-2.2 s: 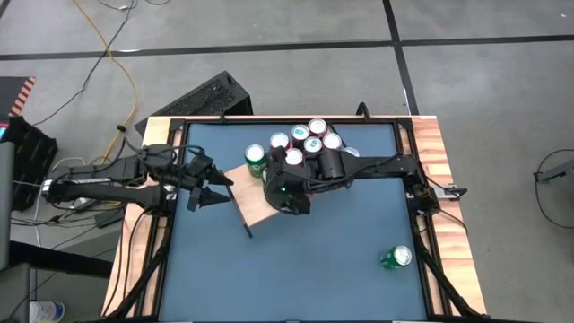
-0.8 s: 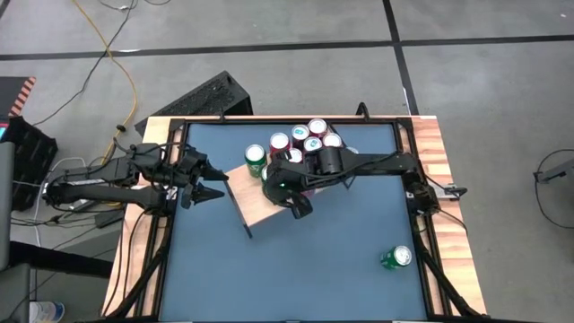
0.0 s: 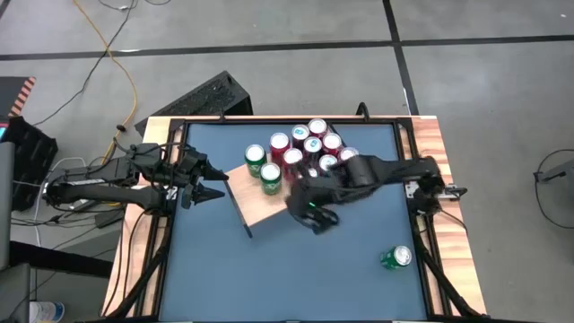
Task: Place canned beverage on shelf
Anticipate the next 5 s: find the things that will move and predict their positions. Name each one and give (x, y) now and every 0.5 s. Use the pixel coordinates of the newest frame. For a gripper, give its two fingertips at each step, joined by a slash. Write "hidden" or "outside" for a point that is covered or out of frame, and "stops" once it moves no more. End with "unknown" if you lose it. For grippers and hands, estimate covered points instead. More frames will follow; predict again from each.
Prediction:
robot's right gripper: (289, 195)/(289, 195) (337, 247)/(337, 231) (400, 255)/(409, 237) (409, 265)/(416, 246) (400, 263)/(406, 242) (403, 262)/(407, 240) (403, 264)/(405, 242) (401, 264)/(403, 242) (403, 264)/(405, 244) (399, 265)/(398, 245) (388, 262)/(387, 243)

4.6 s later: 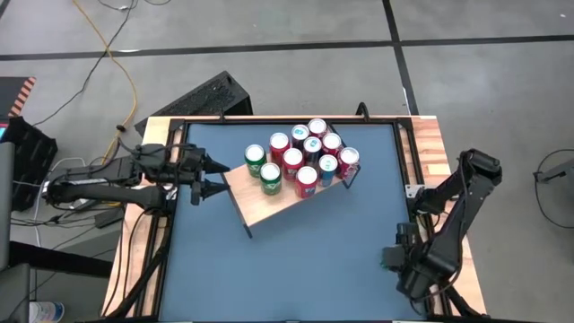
green soda can: (395, 257) hidden (379, 254) (353, 241) (327, 228) (301, 216) (281, 205) (280, 200) (279, 196) stops
robot's right gripper: (397, 265)/(396, 244) (387, 262)/(386, 244) (376, 263)/(376, 245) (352, 247)/(353, 230) (312, 221)/(312, 202) (289, 218)/(286, 199) (285, 209)/(281, 191) (284, 201)/(280, 183) (283, 195)/(279, 178) (282, 198)/(279, 179) (286, 202)/(282, 177)

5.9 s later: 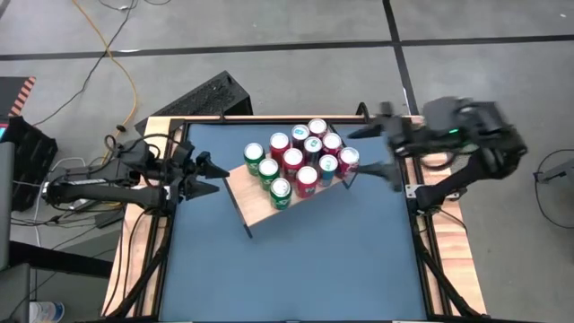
robot's left gripper: (230, 175)/(220, 187) (215, 158)/(206, 179) (207, 152)/(204, 170) (214, 166)/(209, 181) (211, 183)/(200, 197) (218, 195)/(206, 212) (223, 202)/(213, 221) (225, 203)/(216, 221) stops
robot's right gripper: (343, 168)/(341, 138) (379, 160)/(380, 134) (381, 171)/(379, 148) (398, 169)/(393, 150) (403, 167)/(399, 150) (375, 186)/(373, 169) (359, 200)/(359, 181) stops

